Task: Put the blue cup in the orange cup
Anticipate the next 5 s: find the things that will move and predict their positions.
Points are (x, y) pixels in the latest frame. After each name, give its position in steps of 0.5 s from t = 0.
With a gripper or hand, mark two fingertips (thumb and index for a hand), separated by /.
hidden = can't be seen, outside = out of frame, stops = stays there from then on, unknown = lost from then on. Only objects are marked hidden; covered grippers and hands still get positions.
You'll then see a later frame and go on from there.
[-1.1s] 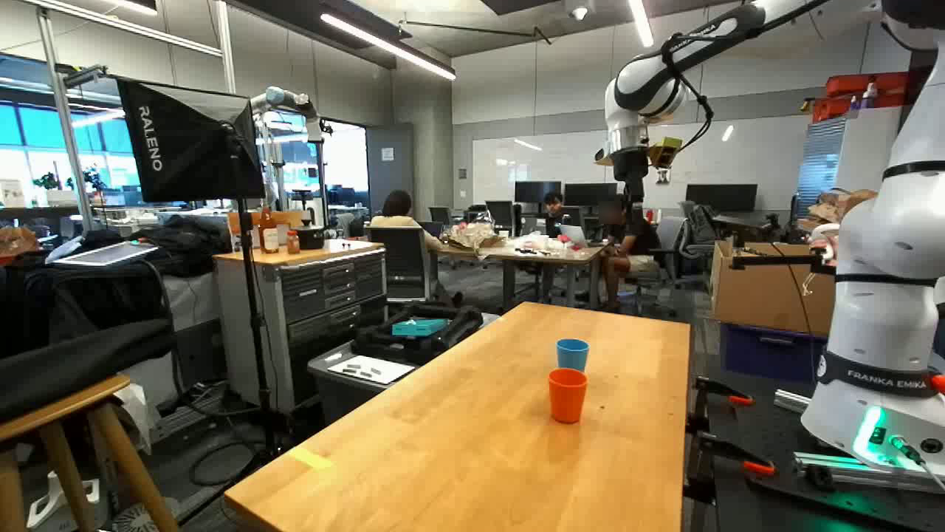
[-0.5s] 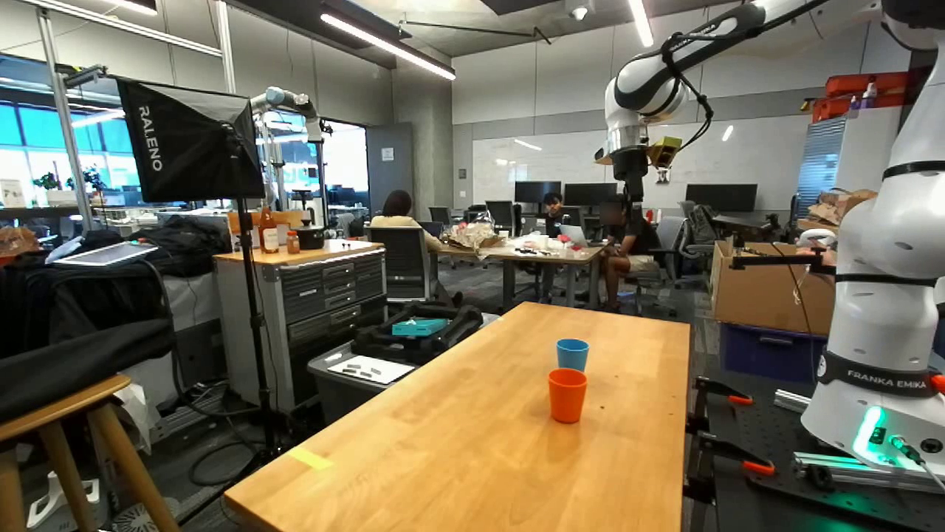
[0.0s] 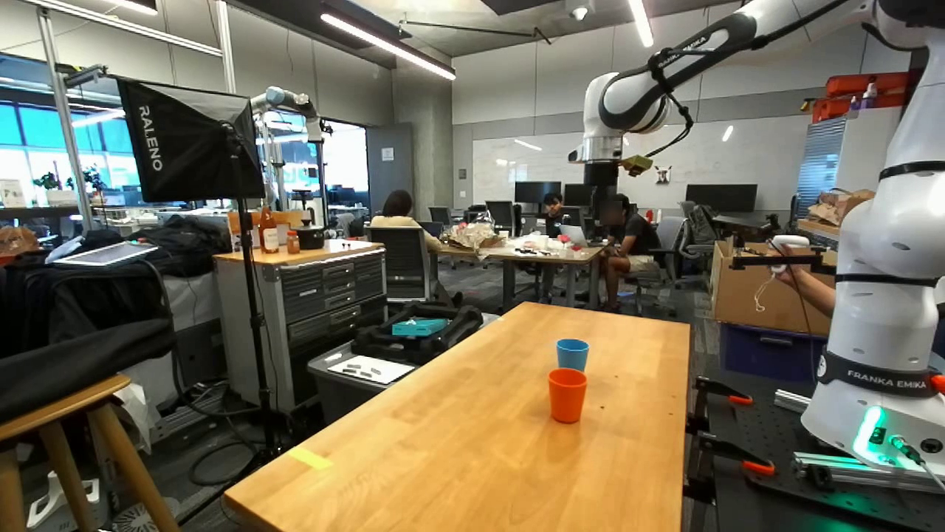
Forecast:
blue cup: (571, 356) (571, 356) (571, 356) (571, 356) (571, 356) (571, 356) (564, 349) (569, 321) (574, 294) (580, 291) (583, 298)
white handheld controller: (787, 251) (777, 280) (781, 291) (778, 292) (769, 298) (761, 296) (762, 275) (783, 256) (804, 237) (809, 229) (794, 236)
human hand: (783, 242)/(772, 251) (774, 272)/(765, 280) (775, 281)/(765, 293) (770, 281)/(758, 293) (762, 289)/(750, 301) (756, 287)/(743, 298) (759, 267)/(749, 276) (777, 249)/(766, 259) (795, 231)/(784, 241) (799, 223)/(787, 233) (787, 229)/(775, 240)
gripper: (598, 232)/(600, 236) (585, 272)/(589, 282) (585, 307)/(591, 319) (581, 335)/(590, 349) (574, 347)/(585, 361) (573, 358)/(576, 363) (567, 350)/(567, 351) (565, 306)/(565, 306) (575, 282)/(576, 282) (586, 289)/(586, 289) (587, 291)/(587, 291)

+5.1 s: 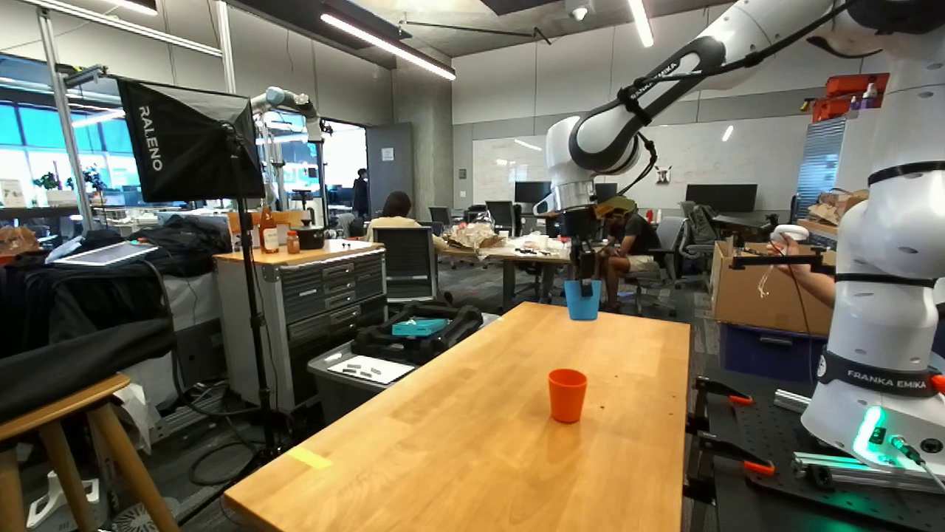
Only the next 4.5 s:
blue cup: (583, 300) (578, 326) (573, 352) (570, 362) (567, 373) (564, 381) stops
white handheld controller: (789, 239) (786, 236) (784, 232) (785, 230) (785, 229) (785, 228) (780, 228) (775, 227) stops
human hand: (783, 232)/(771, 242) (780, 229)/(768, 240) (777, 226)/(765, 238) (778, 225)/(766, 237) (779, 223)/(767, 236) (779, 222)/(767, 235) (775, 222)/(765, 234) stops
gripper: (587, 296)/(588, 296) (586, 329)/(587, 329) (580, 347)/(581, 348) (572, 355)/(574, 355) (566, 353)/(574, 359) (555, 343)/(575, 358) (554, 317)/(574, 331) (554, 283)/(566, 295) (553, 263)/(560, 274) (565, 260)/(568, 265)

